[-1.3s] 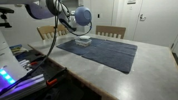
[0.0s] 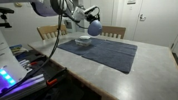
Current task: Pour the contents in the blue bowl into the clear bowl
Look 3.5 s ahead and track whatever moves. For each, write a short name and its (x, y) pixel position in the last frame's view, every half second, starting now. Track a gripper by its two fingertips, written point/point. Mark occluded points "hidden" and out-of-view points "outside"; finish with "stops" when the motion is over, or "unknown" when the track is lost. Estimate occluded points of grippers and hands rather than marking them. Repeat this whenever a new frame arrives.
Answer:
blue bowl: (95, 28) (99, 30) (103, 31) (106, 33) (103, 35) (103, 37) (104, 39) (107, 41)
gripper: (100, 24)/(100, 24) (107, 24)/(107, 24) (112, 25)/(112, 25) (111, 28)/(111, 28) (109, 31)/(109, 31) (109, 33)/(109, 33) (111, 35)/(111, 35) (116, 35)/(111, 36)

